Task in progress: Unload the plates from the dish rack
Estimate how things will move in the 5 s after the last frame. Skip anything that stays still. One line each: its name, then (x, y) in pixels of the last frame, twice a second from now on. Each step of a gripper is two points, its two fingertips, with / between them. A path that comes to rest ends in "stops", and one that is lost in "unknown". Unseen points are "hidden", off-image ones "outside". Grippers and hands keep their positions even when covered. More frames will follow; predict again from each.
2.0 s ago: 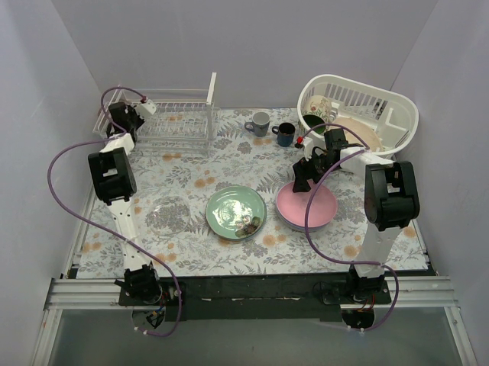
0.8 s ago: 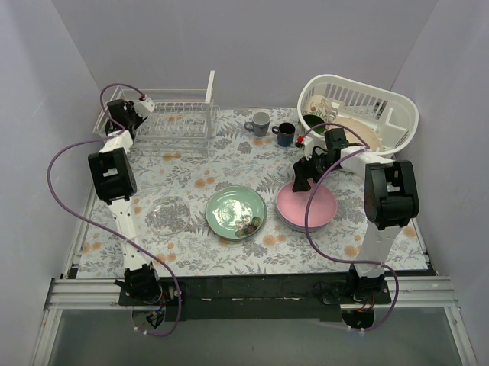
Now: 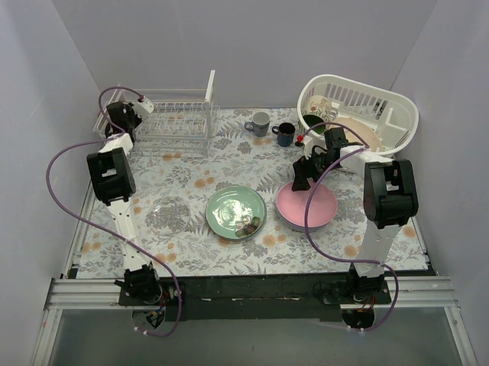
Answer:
white wire dish rack: (158, 121) (157, 122) (157, 122) (161, 122) (165, 123) (169, 123) (173, 123) (177, 124) (181, 124) (185, 124) (186, 124)
translucent brown plate: hidden hidden (122, 114) (125, 115) (128, 116) (131, 117) (134, 118) (136, 119) (139, 120) (142, 121) (144, 121)
robot's left gripper: (124, 116)/(129, 120) (129, 124)/(130, 125) (134, 124)/(135, 125) (142, 129)/(143, 130) (154, 131)/(155, 132) (165, 134)/(166, 135) (160, 120)/(171, 124) (99, 110)/(119, 106) (100, 120)/(116, 112) (103, 124)/(117, 114) (113, 132)/(124, 121)
robot's right gripper: (292, 189)/(303, 178) (292, 189)/(303, 178) (292, 189)/(303, 178) (295, 189)/(308, 178) (298, 190)/(312, 179) (298, 190)/(312, 179) (298, 190)/(311, 179) (298, 175)/(313, 163) (284, 127)/(300, 106) (266, 135)/(279, 111) (236, 128)/(244, 102)

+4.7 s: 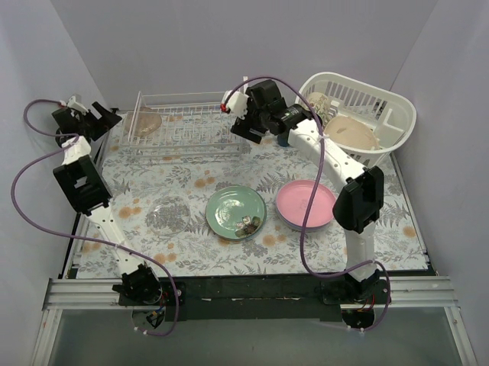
robot's left gripper: (108, 128)/(121, 118) (115, 131)/(124, 118) (118, 125)/(123, 112) (121, 122)/(123, 110) (132, 138)/(130, 124) (134, 138)/(131, 125) (134, 135)/(131, 124) (130, 127)/(127, 117) (130, 128)/(128, 120) (130, 128)/(129, 124) (129, 129)/(129, 126)
robot's right gripper: (250, 132)/(259, 107) (232, 130)/(239, 105) (232, 133)/(238, 108) (228, 138)/(233, 112) (228, 145)/(233, 120) (227, 148)/(231, 123) (230, 154)/(233, 129) (231, 158)/(235, 134) (231, 158)/(235, 134) stops

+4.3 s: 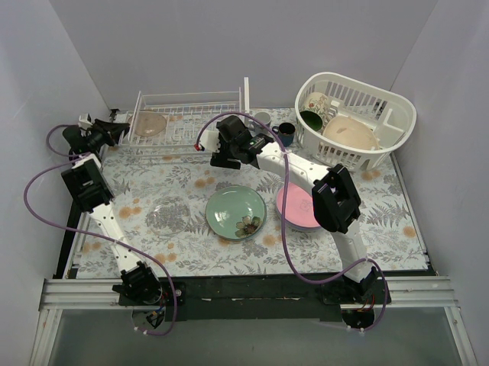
robot's left gripper: (130, 128)/(129, 124) (129, 129)/(129, 126) (128, 132)/(129, 129) (127, 136)/(129, 132) (123, 143)/(129, 133) (117, 138)/(126, 127) (109, 124)/(123, 118) (156, 109)/(173, 122) (145, 123)/(160, 138) (143, 122)/(156, 137) (151, 122)/(161, 137)
robot's right gripper: (231, 159)/(235, 134) (231, 161)/(235, 137) (231, 163)/(235, 138) (230, 164)/(234, 139) (229, 165)/(233, 140) (228, 165)/(231, 140) (213, 142)/(222, 117) (219, 155)/(228, 132) (233, 162)/(243, 138) (235, 165)/(246, 143) (236, 167)/(246, 145)

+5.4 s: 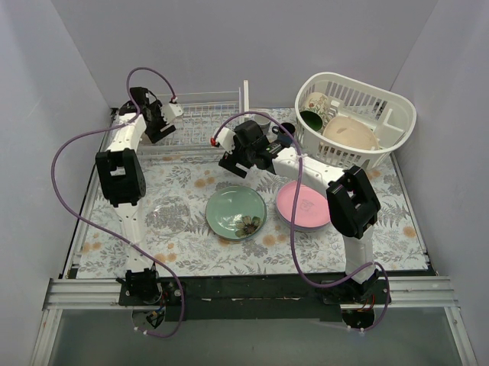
translucent brown plate: (148, 124) (148, 124) (148, 124) (147, 125) (147, 125) (147, 125) (147, 126) (146, 126) (146, 126) (145, 127) (140, 130)
robot's left gripper: (152, 122)/(161, 138) (150, 127)/(158, 142) (149, 126)/(156, 142) (151, 126)/(155, 136) (152, 127)/(156, 136) (152, 130)/(155, 138) (154, 130)/(157, 138) (157, 131)/(160, 139) (156, 132)/(159, 139) (153, 131)/(156, 139) (145, 130)/(148, 137)

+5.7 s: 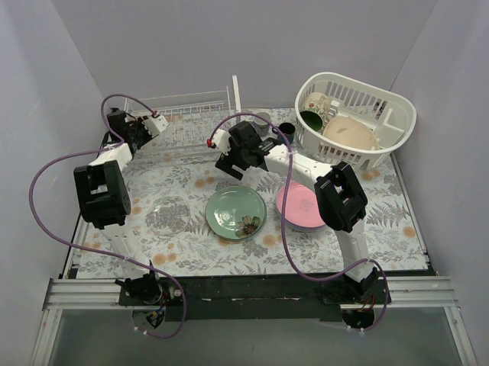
robot's left gripper: (143, 128)/(147, 133) (139, 107)/(140, 108) (131, 103)/(144, 114) (136, 123)/(148, 135) (138, 131)/(149, 145) (137, 133)/(146, 145) (138, 133)/(145, 144) stops

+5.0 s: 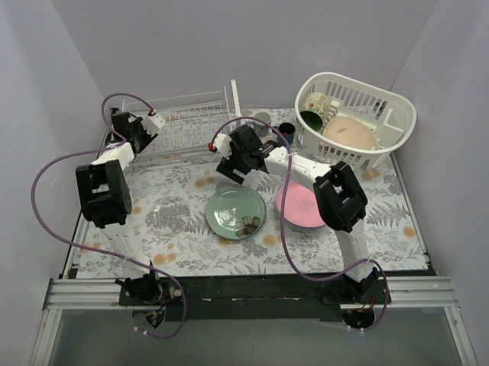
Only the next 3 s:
robot's left gripper: (137, 135)/(144, 141) (144, 132)/(151, 139) (145, 132)/(150, 139) (145, 132)/(150, 138) (140, 125)/(142, 127) (131, 108)/(133, 110) (137, 124)/(149, 132)

